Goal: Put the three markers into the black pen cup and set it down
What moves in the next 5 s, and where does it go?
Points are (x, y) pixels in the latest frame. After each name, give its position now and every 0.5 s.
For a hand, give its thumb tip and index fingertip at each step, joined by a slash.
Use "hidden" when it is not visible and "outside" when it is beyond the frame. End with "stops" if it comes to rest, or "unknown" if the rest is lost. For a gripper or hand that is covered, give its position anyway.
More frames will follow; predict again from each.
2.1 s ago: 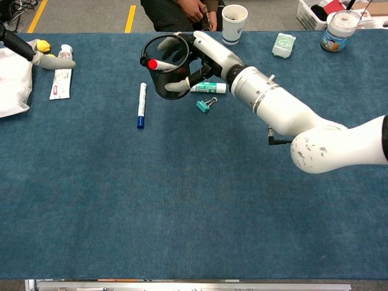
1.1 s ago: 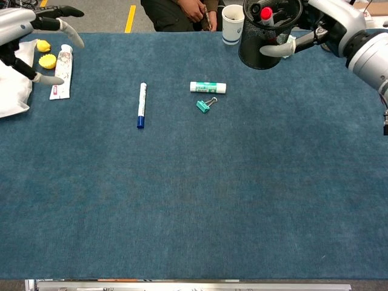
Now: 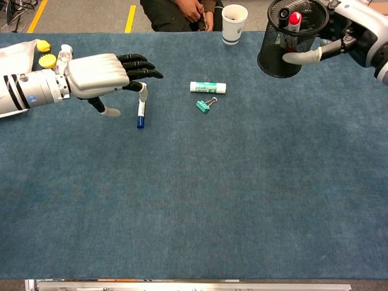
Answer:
black mesh pen cup: (290, 38) (289, 41) (291, 41) (292, 43) (292, 44) (294, 44) (296, 44) (297, 44) (297, 44) (299, 43) (301, 42)
red-capped marker: (292, 34) (292, 36) (295, 36) (295, 37) (296, 38) (297, 38) (299, 38) (300, 38) (300, 38) (302, 38) (304, 36)
black-capped marker: (284, 30) (284, 33) (286, 33) (287, 34) (288, 36) (289, 36) (291, 35) (292, 35) (292, 35) (294, 35) (296, 33)
left robot hand: (120, 113)/(143, 101) (127, 120)/(147, 112) (129, 121)/(146, 116) (129, 122)/(144, 118) (129, 123)/(142, 119) (129, 123)/(139, 119) (130, 124)/(138, 120) stops
right robot hand: (283, 58)/(286, 11) (282, 59)/(285, 14) (284, 59)/(288, 15) (285, 60)/(289, 15) (286, 61)/(290, 16) (287, 61)/(292, 16) (289, 61)/(294, 16) (290, 61)/(295, 16) (289, 61)/(294, 16) (291, 60)/(296, 16) (293, 59)/(298, 15)

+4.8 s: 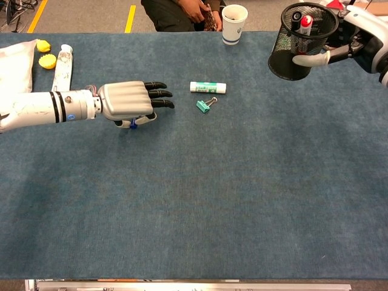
black mesh pen cup: (300, 42) (302, 41) (303, 40) (303, 39) (301, 42) (280, 53) (251, 63) (216, 73) (187, 82) (163, 87) (155, 85)
blue-capped marker: (136, 107) (136, 107) (136, 107) (135, 106) (131, 100) (122, 83) (112, 68) (106, 59) (108, 51) (115, 44) (131, 53)
red-capped marker: (303, 37) (305, 36) (306, 35) (306, 34) (304, 37) (283, 49) (253, 60) (218, 73) (187, 82) (162, 87) (154, 85)
black-capped marker: (295, 34) (297, 33) (298, 32) (299, 31) (296, 34) (275, 45) (246, 57) (211, 71) (181, 81) (157, 87) (149, 85)
left robot hand: (130, 125)/(136, 122) (131, 125)/(138, 122) (130, 125)/(137, 122) (129, 125)/(135, 121) (126, 117)/(132, 112) (118, 100)/(123, 91) (110, 82)/(111, 70) (106, 68)/(104, 53) (107, 55)/(102, 37) (112, 42)/(105, 22) (128, 51)/(121, 31)
right robot hand: (292, 59)/(298, 15) (294, 58)/(299, 14) (295, 57)/(301, 13) (296, 56)/(301, 13) (293, 60)/(298, 15) (274, 70)/(277, 27) (245, 81)/(242, 40) (212, 93)/(205, 53) (183, 101)/(176, 63) (160, 106)/(153, 69) (151, 105)/(145, 67)

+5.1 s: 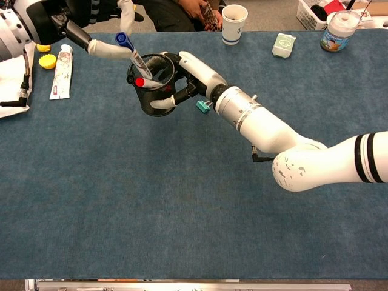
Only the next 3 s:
black mesh pen cup: (154, 85) (155, 85) (168, 96) (173, 106) (178, 111) stops
blue-capped marker: (134, 56) (164, 85) (175, 97) (177, 108) (176, 112) (180, 112) (180, 112)
red-capped marker: (153, 85) (150, 86) (165, 96) (168, 109) (169, 109) (171, 113) (171, 113)
black-capped marker: (149, 84) (147, 85) (160, 95) (166, 96) (174, 100) (175, 112) (175, 112)
left robot hand: (132, 53)/(125, 34) (136, 57)/(164, 6) (114, 50)/(135, 1) (106, 57)/(129, 1) (99, 58)/(121, 0) (71, 50)/(85, 0) (21, 50)/(27, 0)
right robot hand: (150, 104)/(144, 66) (150, 105)/(144, 67) (164, 113)/(158, 78) (170, 122)/(164, 78) (183, 124)/(175, 68) (237, 98)/(231, 37) (335, 67)/(336, 13)

